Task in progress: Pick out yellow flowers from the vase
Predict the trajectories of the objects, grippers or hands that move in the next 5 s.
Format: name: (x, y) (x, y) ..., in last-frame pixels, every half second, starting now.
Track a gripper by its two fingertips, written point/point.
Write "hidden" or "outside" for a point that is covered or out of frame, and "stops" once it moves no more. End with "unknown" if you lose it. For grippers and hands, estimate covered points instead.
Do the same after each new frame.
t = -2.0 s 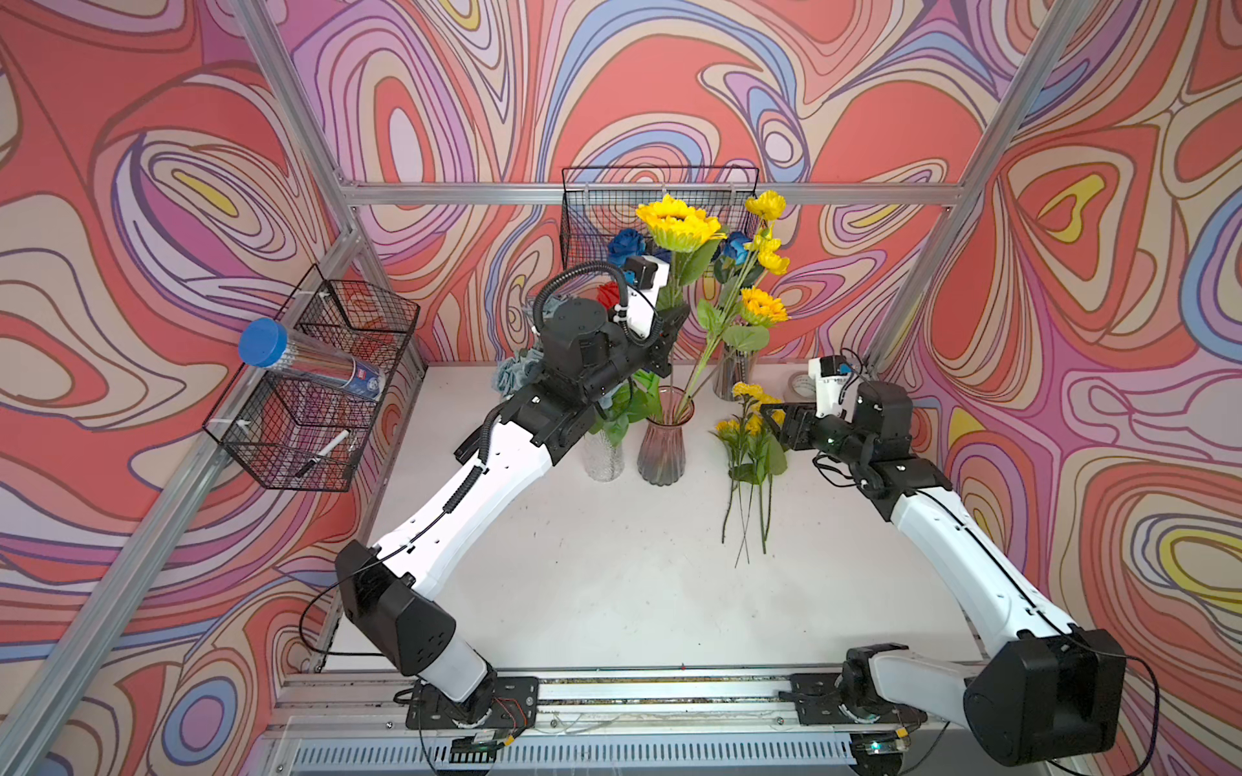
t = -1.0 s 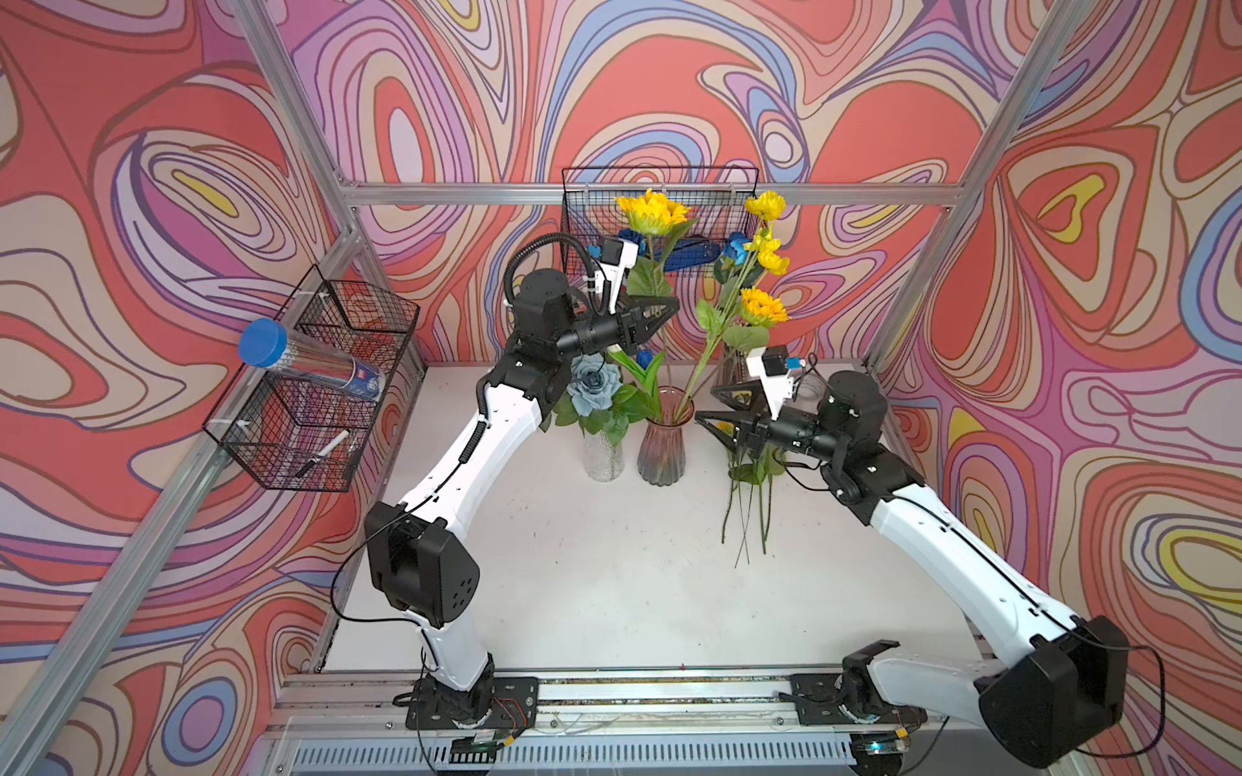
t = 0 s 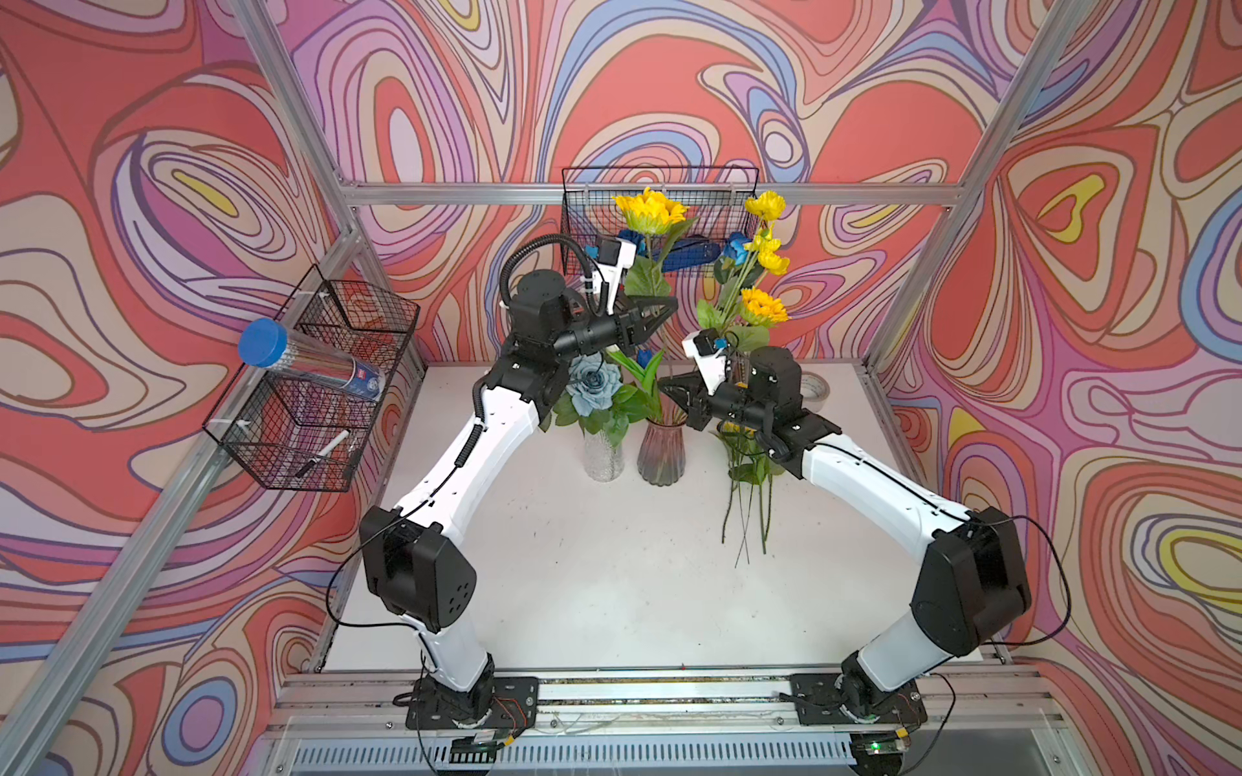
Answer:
large yellow sunflower: (648, 270) (689, 262) (734, 244) (806, 246) (788, 330) (827, 385) (792, 417) (757, 440) stops
robot's left gripper: (677, 303)/(679, 304) (672, 298)/(685, 308) (644, 300)/(671, 317) (605, 340)/(639, 359) (592, 383)/(626, 401) (586, 396)/(620, 414) (592, 400)/(625, 416) (593, 401)/(626, 417) (597, 400)/(630, 415) (623, 376)/(657, 393) (654, 378)/(690, 395)
robot's right gripper: (660, 383)/(661, 382) (661, 383)/(662, 382) (677, 364)/(678, 363) (718, 370)/(719, 369) (740, 442)/(741, 441) (783, 466)/(785, 467) (753, 494)/(754, 495) (742, 505)/(744, 506) (746, 515)/(747, 516) (746, 507)/(759, 511) (752, 461)/(775, 465)

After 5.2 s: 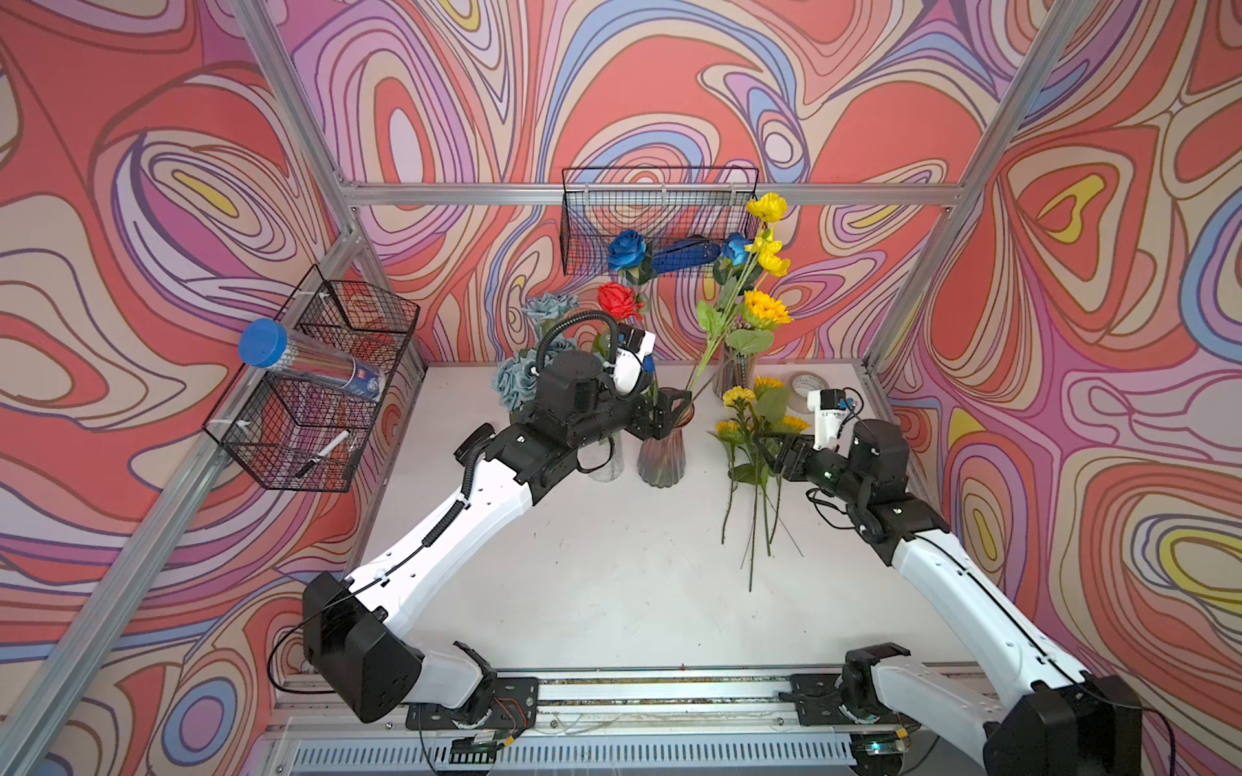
golden sunflower: (732, 349) (732, 349) (732, 348) (734, 346) (736, 347) (736, 345) (750, 336) (834, 314) (917, 305) (901, 321) (839, 337)
robot's left gripper: (655, 378)/(691, 396) (629, 394)/(669, 412) (582, 397)/(626, 412) (574, 399)/(619, 414) (573, 399)/(617, 414) (570, 399)/(615, 413) (571, 399)/(616, 414) (572, 400)/(616, 415) (580, 402)/(623, 418) (593, 398)/(634, 416) (596, 399)/(637, 416)
robot's right gripper: (755, 435)/(775, 437) (745, 401)/(758, 397) (708, 376)/(721, 369) (705, 377)/(718, 371) (707, 376)/(721, 370) (710, 367)/(713, 366) (719, 357)/(720, 356) (766, 311)/(768, 310) (838, 312)/(841, 310) (856, 336)/(859, 335) (819, 364)/(822, 364)

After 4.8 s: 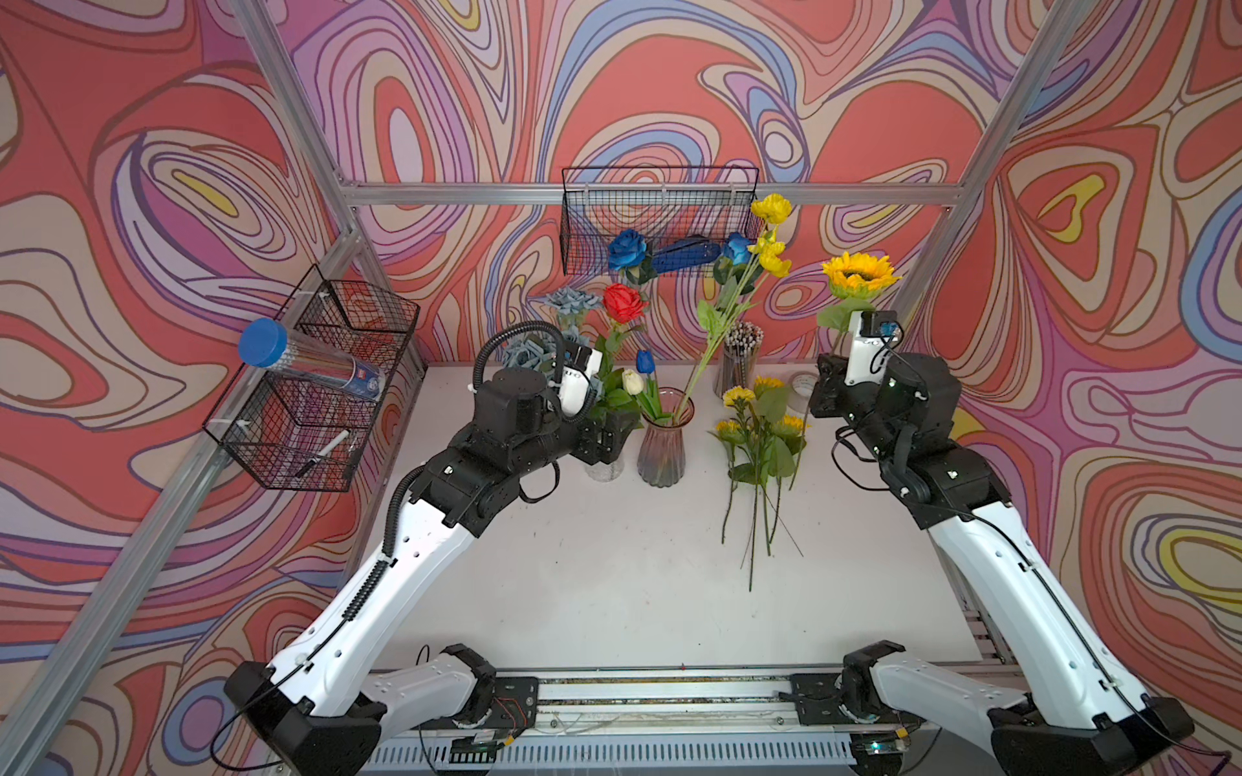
golden sunflower: (840, 336) (830, 346) (807, 372) (781, 406) (754, 443) (736, 458) (727, 460) stops
robot's left gripper: (596, 399)/(637, 416) (598, 399)/(638, 416) (598, 399)/(639, 416) (598, 401)/(638, 419) (598, 403)/(638, 420) (597, 405)/(637, 422) (597, 405)/(637, 422) (595, 404)/(636, 422) (571, 399)/(615, 417) (534, 412)/(579, 424) (530, 421)/(575, 432)
robot's right gripper: (822, 357)/(825, 357) (818, 362)/(820, 363) (802, 383)/(804, 384) (766, 412)/(768, 412) (744, 442)/(746, 443) (723, 450)/(724, 451) (722, 454)/(726, 455) (726, 430)/(740, 433) (732, 410)/(745, 412) (704, 384)/(713, 379) (692, 372)/(701, 367)

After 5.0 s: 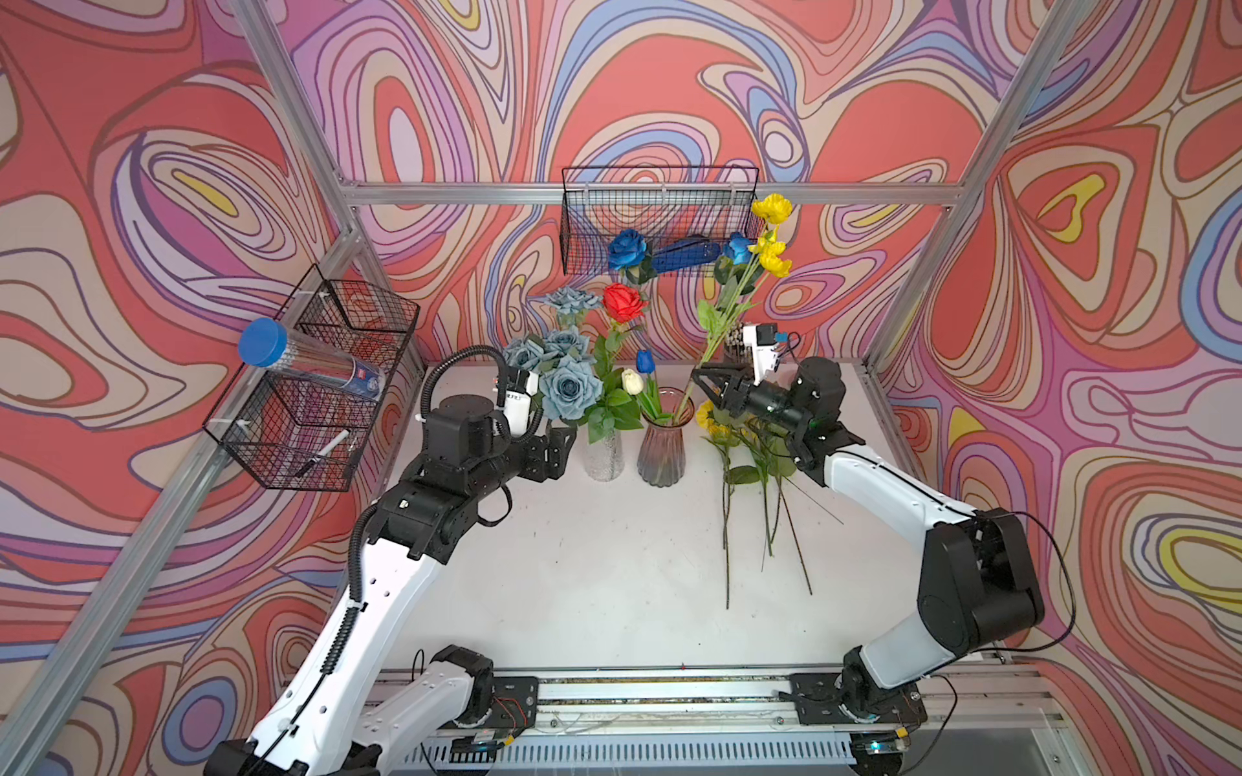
yellow multi-bloom flower stem: (736, 299) (736, 299) (736, 299) (736, 299) (738, 298) (749, 281) (780, 242) (832, 209) (908, 203) (879, 244) (848, 286)
robot's left gripper: (530, 421)/(575, 432) (531, 422)/(575, 432) (532, 420)/(575, 430) (531, 420)/(574, 429) (532, 420)/(574, 429) (533, 420)/(575, 429) (534, 420)/(576, 429) (541, 421)/(581, 431) (551, 415)/(589, 429) (569, 406)/(604, 426) (600, 415)/(634, 439)
robot's right gripper: (692, 372)/(701, 367) (695, 370)/(706, 366) (696, 363)/(708, 359) (695, 359)/(699, 357) (696, 357)/(698, 357) (703, 348)/(705, 347) (717, 314)/(719, 313) (744, 295)/(746, 293) (773, 299)/(776, 297) (777, 341)/(779, 339) (786, 378)/(788, 376)

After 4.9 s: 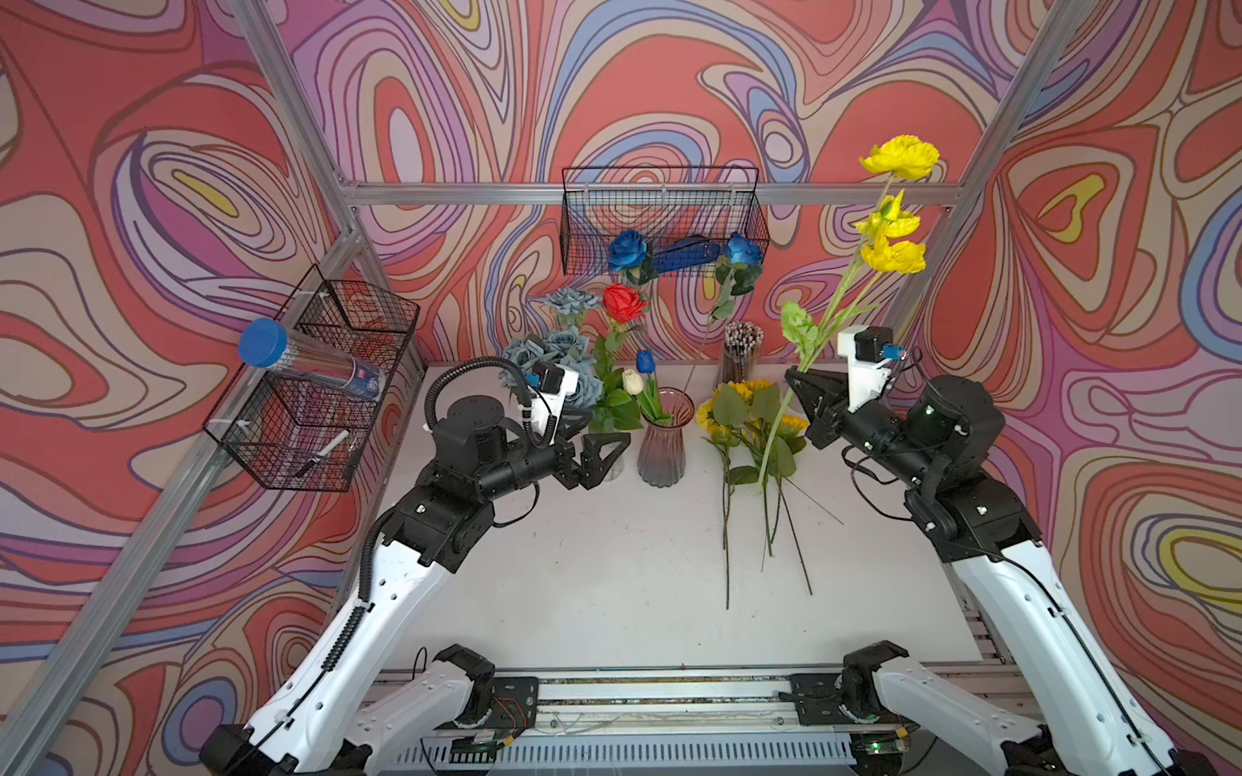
yellow multi-bloom flower stem: (854, 281) (812, 318) (780, 387) (751, 435) (736, 453) stops
robot's left gripper: (596, 415)/(630, 437) (617, 420)/(652, 445) (652, 443)/(688, 474) (648, 473)/(682, 502) (646, 470)/(682, 498) (646, 469)/(682, 497) (640, 465)/(678, 493) (636, 462)/(675, 489) (620, 465)/(660, 490) (564, 478)/(610, 490) (493, 510)/(543, 501)
robot's right gripper: (787, 373)/(790, 371) (771, 386)/(773, 386) (761, 419)/(763, 420) (740, 458)/(742, 458) (709, 465)/(712, 465) (707, 467)/(711, 468) (704, 462)/(715, 464) (702, 447)/(718, 449) (700, 449)/(721, 451) (705, 441)/(741, 441) (746, 439)/(790, 438)

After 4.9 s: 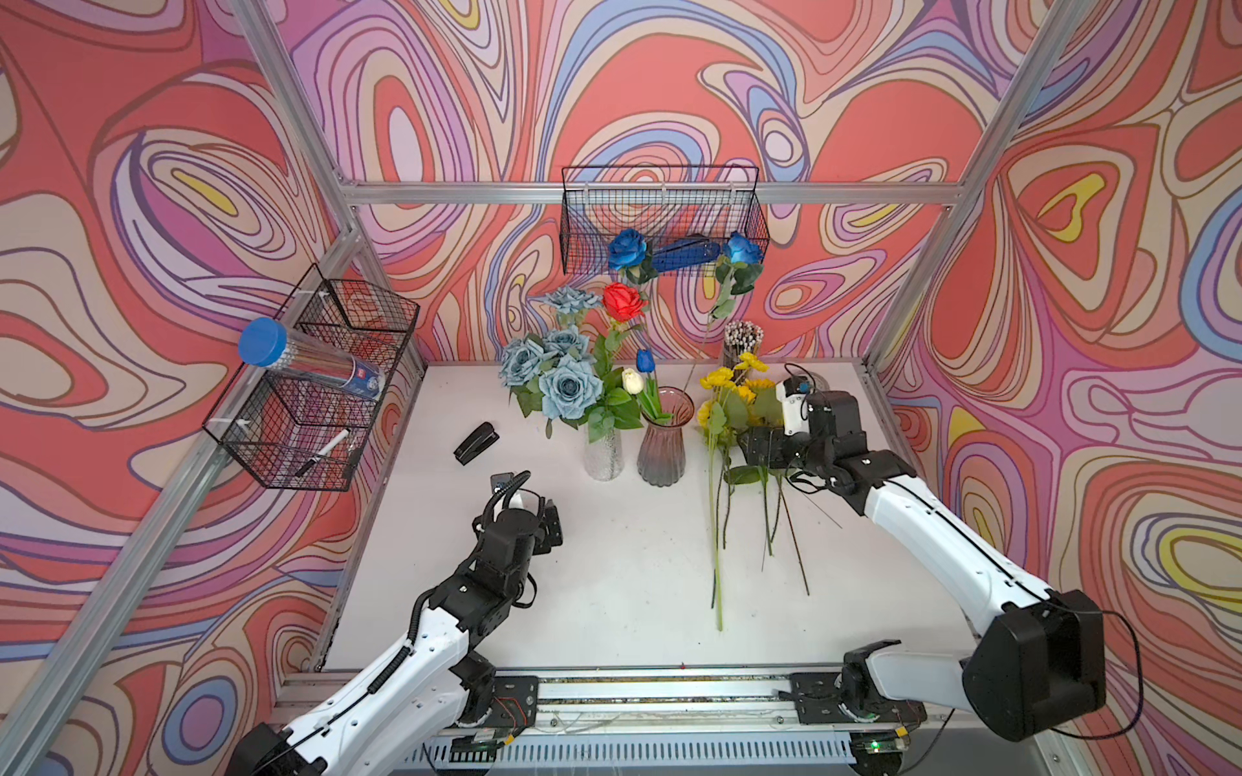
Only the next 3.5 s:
robot's left gripper: (501, 509)/(551, 502) (464, 495)/(515, 482) (453, 492)/(502, 481) (466, 483)/(512, 476) (469, 471)/(517, 465) stops
robot's right gripper: (738, 438)/(782, 437) (768, 452)/(816, 456) (775, 446)/(826, 446) (772, 450)/(820, 447) (780, 455)/(827, 456) (787, 440)/(831, 444) stops

